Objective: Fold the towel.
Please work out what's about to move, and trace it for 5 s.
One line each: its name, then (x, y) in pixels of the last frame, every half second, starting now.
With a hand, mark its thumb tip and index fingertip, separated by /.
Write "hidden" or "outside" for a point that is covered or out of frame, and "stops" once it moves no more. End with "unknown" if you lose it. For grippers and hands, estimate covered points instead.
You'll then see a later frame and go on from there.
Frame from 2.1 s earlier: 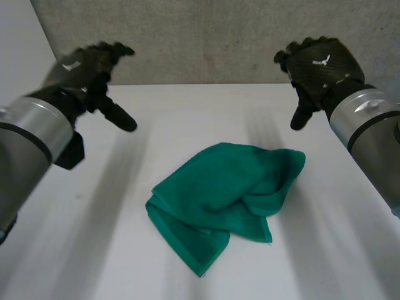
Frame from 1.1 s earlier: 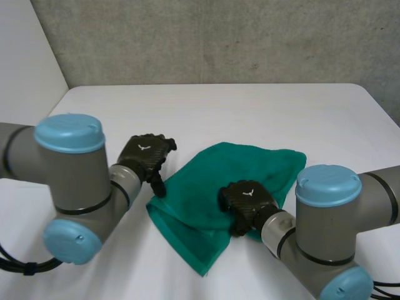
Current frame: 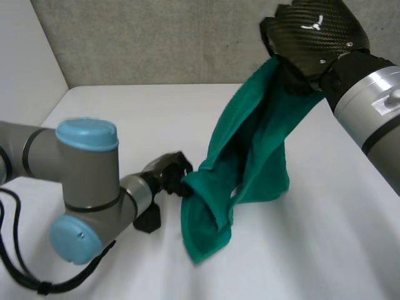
green towel: (242, 159) (228, 99) (234, 127) (246, 119) (230, 179) (213, 122) (212, 46) (212, 113) (212, 181) (204, 61) (207, 92)
left robot hand: (188, 192)/(189, 171) (140, 125)/(144, 107) (149, 172)/(150, 111) (151, 173)/(149, 157) (103, 165)/(105, 156) (101, 178)/(106, 170) outside outside (86, 200)/(106, 166) outside (96, 181)/(107, 151)
right robot hand: (294, 89)/(273, 55) (304, 30)/(298, 7) (284, 46)/(271, 16) outside (330, 133)/(316, 117) (324, 167)/(309, 154) outside outside (338, 199)/(310, 172) outside (314, 186)/(296, 160)

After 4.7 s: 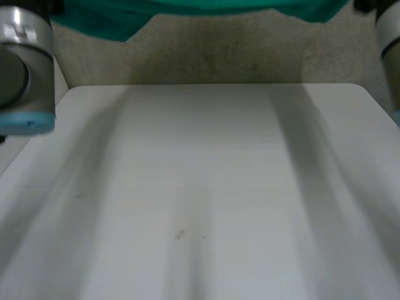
green towel: (200, 6) (212, 150) (216, 181) (221, 166) (219, 163) (219, 163) (222, 163) (233, 167) (213, 169) (205, 170) (207, 172)
left robot hand: outside (96, 181)/(107, 151) (89, 197)/(109, 165) (132, 143)/(141, 116) (133, 138)/(145, 97) (118, 148)/(130, 97) (119, 178)/(129, 125) (113, 182)/(123, 127) (131, 175)/(141, 118) (144, 174)/(154, 117) (145, 176)/(155, 119)
right robot hand: outside (314, 186)/(296, 160) (347, 202)/(319, 178) (320, 151)/(304, 127) (317, 140)/(305, 105) (331, 153)/(318, 112) (336, 171)/(325, 146) (309, 114)/(296, 89) (254, 152)/(233, 118) (238, 170)/(216, 135) (255, 168)/(237, 139)

